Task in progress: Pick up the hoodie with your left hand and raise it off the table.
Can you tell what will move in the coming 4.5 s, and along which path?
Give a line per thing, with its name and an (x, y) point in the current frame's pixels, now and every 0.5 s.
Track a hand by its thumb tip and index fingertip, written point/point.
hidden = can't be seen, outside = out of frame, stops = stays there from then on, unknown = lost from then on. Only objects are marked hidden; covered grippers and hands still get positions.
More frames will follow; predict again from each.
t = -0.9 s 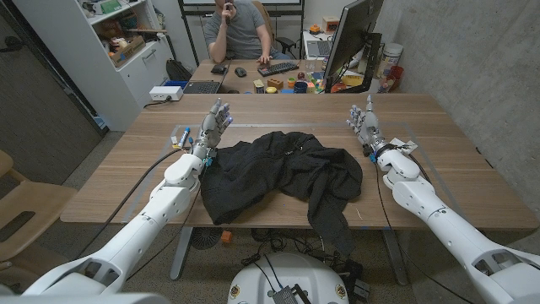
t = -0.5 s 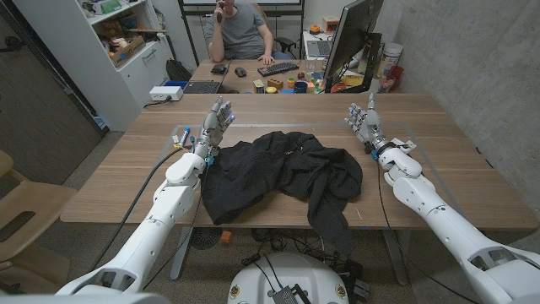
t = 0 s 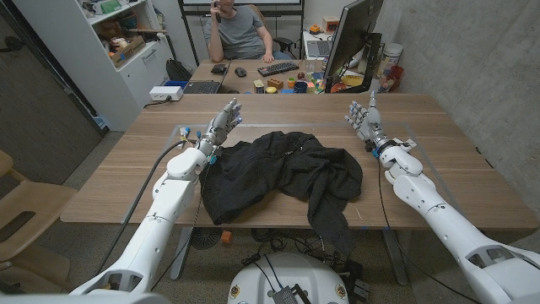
black hoodie: (284, 177) (284, 177) (285, 177) (292, 182) (292, 182) (285, 170) (275, 151) (265, 125) (262, 107) (259, 88)
left robot hand: (235, 99)/(240, 105) (256, 106)/(256, 113) (279, 119)/(274, 127) (300, 144)/(285, 138) (291, 160)/(292, 143) (284, 141)/(285, 125) (278, 115)/(277, 99) (272, 80)/(271, 67) (267, 49)/(267, 39) (261, 18)/(262, 11)

